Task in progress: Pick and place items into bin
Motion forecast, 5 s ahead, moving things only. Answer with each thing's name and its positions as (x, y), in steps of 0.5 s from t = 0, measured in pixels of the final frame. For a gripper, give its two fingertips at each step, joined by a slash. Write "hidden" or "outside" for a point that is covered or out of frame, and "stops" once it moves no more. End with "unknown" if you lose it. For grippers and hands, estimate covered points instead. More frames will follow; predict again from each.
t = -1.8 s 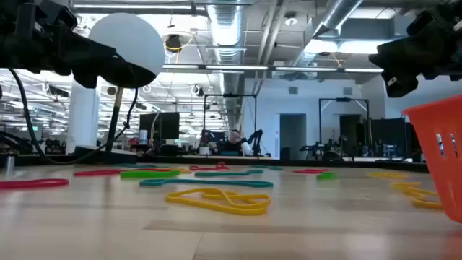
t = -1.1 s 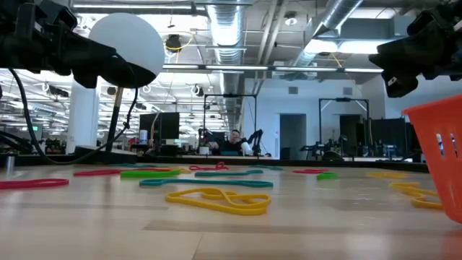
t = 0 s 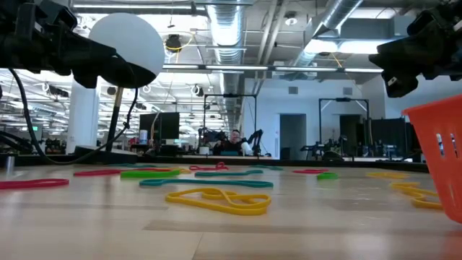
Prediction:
robot's left gripper: (122, 62)/(115, 53) (122, 62)/(115, 53) (122, 61)/(115, 53) (122, 61)/(115, 51) (125, 67)/(122, 58) (125, 64)/(121, 54) (119, 63)/(117, 55) (136, 114)/(138, 113) (156, 151)/(164, 152) (154, 167)/(162, 168) (180, 155)/(180, 155)
robot's right gripper: (377, 52)/(371, 59) (377, 52)/(371, 59) (377, 52)/(371, 59) (377, 52)/(371, 59) (377, 52)/(371, 59) (377, 52)/(371, 59) (375, 45)/(369, 52) (366, 54)/(362, 60) (362, 62)/(358, 68) stops

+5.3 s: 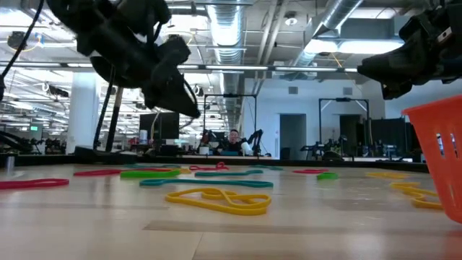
teal rubber band: (151, 166) (151, 166) (151, 166) (151, 166) (151, 166) (161, 159) (173, 151) (180, 147) hidden hidden hidden
robot's left gripper: (197, 116)/(197, 116) (172, 139)/(173, 140) (170, 166)/(172, 170) (170, 164)/(172, 168) (170, 166)/(171, 167) (180, 159)/(180, 159) (181, 153)/(181, 153) (244, 66)/(244, 66) outside outside outside
robot's right gripper: (363, 67)/(358, 72) (364, 74)/(359, 79) (364, 74)/(359, 79) (364, 75)/(359, 79) (364, 75)/(359, 80) (364, 75)/(359, 80) (364, 75)/(359, 80) (360, 78)/(357, 82) stops

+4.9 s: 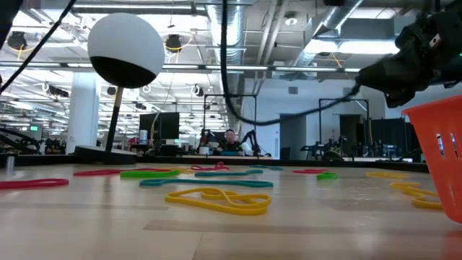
teal rubber band: (266, 168) (266, 168) (266, 168) (266, 168) (266, 168) (266, 168) (266, 168) (266, 168) (266, 168) (265, 167) (274, 136)
robot's left gripper: outside outside outside outside (194, 42)/(192, 39) (162, 70)/(162, 67) (165, 66)/(166, 63) stops
robot's right gripper: (360, 76)/(357, 81) (360, 76)/(357, 81) (359, 68)/(356, 73) (358, 62)/(355, 68) (359, 62)/(355, 66) (336, 77)/(336, 80) (287, 100)/(292, 102) (260, 148)/(270, 148) (264, 167)/(276, 165) (267, 170)/(273, 169) (263, 138)/(263, 138)

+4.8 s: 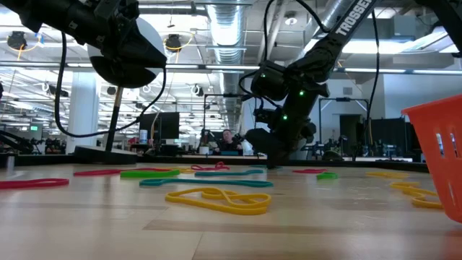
teal rubber band: (266, 167) (287, 90) hidden hidden hidden hidden hidden hidden hidden hidden hidden
robot's left gripper: (166, 63)/(166, 60) (166, 64)/(166, 60) (165, 65)/(166, 61) (165, 65)/(166, 62) (164, 68)/(164, 65) (162, 70)/(163, 67) (158, 78)/(158, 76) (156, 81)/(156, 78) stops
robot's right gripper: (268, 166)/(269, 166) (293, 74)/(293, 74) outside outside outside outside outside outside outside outside outside

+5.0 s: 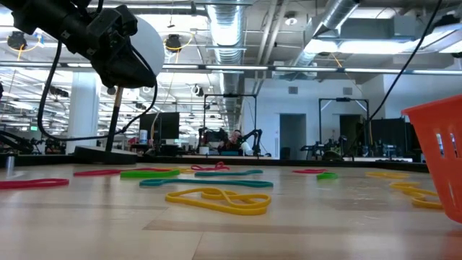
teal rubber band: (229, 173) (229, 173) (229, 173) (229, 173) (229, 173) (229, 173) (232, 172) (233, 173) (242, 144) hidden hidden
robot's left gripper: (155, 83)/(155, 81) (154, 84)/(155, 81) (153, 86)/(153, 83) (153, 86)/(154, 83) (151, 88)/(152, 86) (151, 88)/(152, 86) (151, 88)/(152, 86) (151, 88)/(152, 86) (151, 88)/(151, 86) (149, 92)/(149, 90) (149, 92)/(149, 90)
robot's right gripper: outside (268, 90)/(273, 96) (249, 121)/(258, 128) (234, 139)/(242, 145) (227, 152)/(232, 152) (221, 154)/(227, 151) (227, 174)/(233, 170) (230, 174)/(231, 174) (233, 107)/(233, 107) outside outside

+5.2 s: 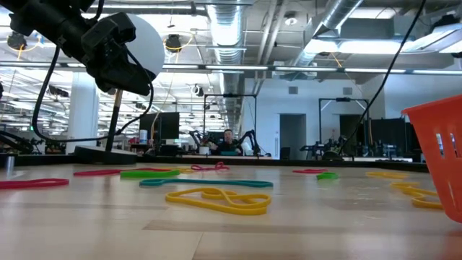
teal rubber band: (206, 183) (206, 183) (206, 183) (206, 183) (206, 183) (206, 183) (208, 180) (217, 164) (345, 49) hidden hidden
robot's left gripper: (149, 92)/(149, 90) (149, 92)/(149, 90) (149, 92)/(149, 90) (149, 92)/(149, 90) (149, 92)/(149, 90) (149, 96)/(150, 94) (152, 104)/(153, 102) (156, 98)/(156, 96) stops
robot's right gripper: outside outside outside (304, 77)/(300, 80) (221, 76)/(223, 80) (212, 142)/(214, 141) (218, 183)/(222, 177) (221, 178)/(221, 178) outside outside outside

